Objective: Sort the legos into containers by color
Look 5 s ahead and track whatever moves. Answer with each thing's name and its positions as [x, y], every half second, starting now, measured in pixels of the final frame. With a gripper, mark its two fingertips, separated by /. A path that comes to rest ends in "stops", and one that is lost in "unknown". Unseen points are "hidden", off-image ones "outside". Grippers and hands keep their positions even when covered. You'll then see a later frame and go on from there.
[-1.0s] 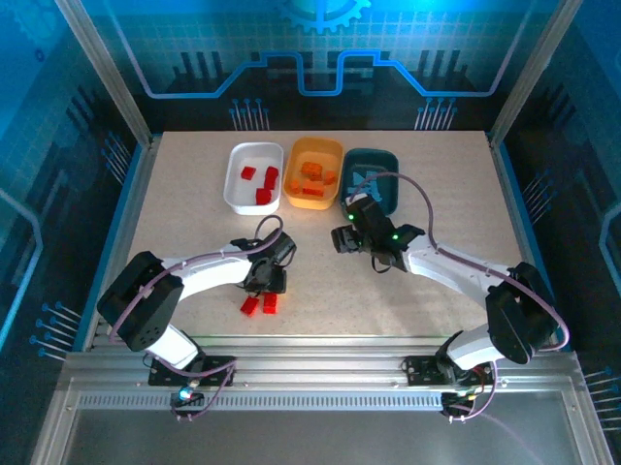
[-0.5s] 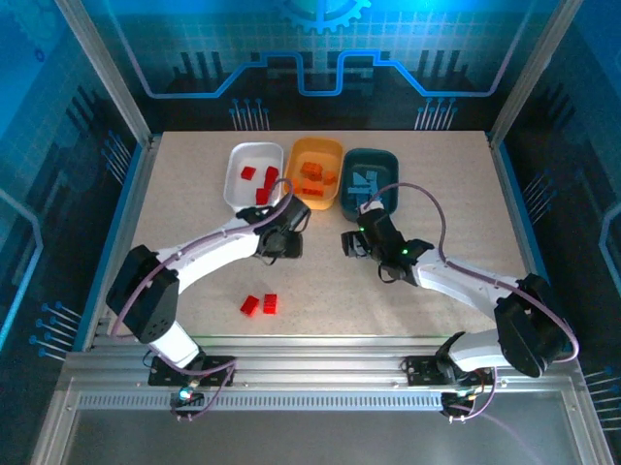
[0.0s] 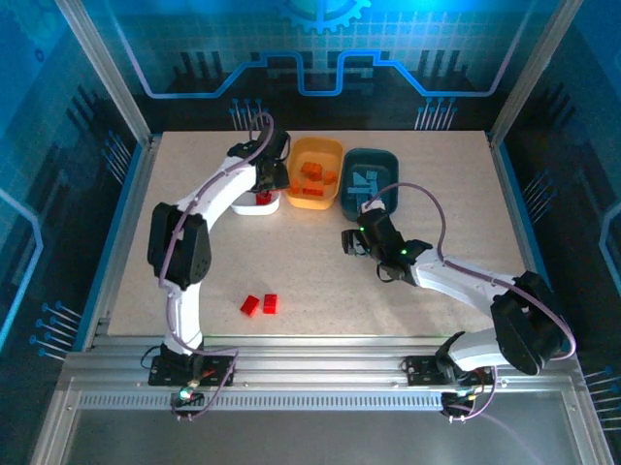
red lego brick: [249, 305] [249, 305] [249, 305] [249, 305] hidden [249, 305] [249, 305] hidden hidden hidden [258, 200]
robot's left gripper: [264, 186]/[280, 183] [252, 184]/[274, 178] [238, 229]/[270, 223] [234, 300]/[255, 297] [237, 311]/[257, 308] [234, 311]/[254, 310] [239, 305]/[253, 303] [249, 259]/[261, 257] [262, 187]/[272, 185] [249, 187]/[278, 179] [251, 283]/[282, 283]

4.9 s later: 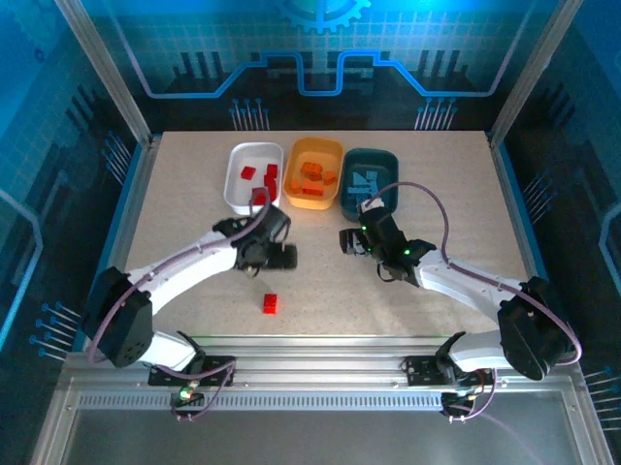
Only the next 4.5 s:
red lego brick: [270, 303] [270, 303] hidden [269, 181] [268, 186] stops
robot's left gripper: [255, 261]/[288, 260] [252, 306]/[277, 304] [265, 302]/[276, 301] [270, 189]/[280, 187] [256, 184]/[274, 179] [225, 177]/[261, 169] [208, 222]/[244, 223] [191, 235]/[225, 232] [191, 216]/[224, 212] [202, 215]/[234, 215]
robot's right gripper: [347, 234]/[373, 230] [346, 238]/[371, 234] [345, 237]/[371, 234] [346, 236]/[371, 232] [348, 233]/[374, 229] [352, 233]/[386, 227] [351, 212]/[387, 202] [396, 215]/[432, 205] [404, 228]/[436, 222] [400, 215]/[432, 210]

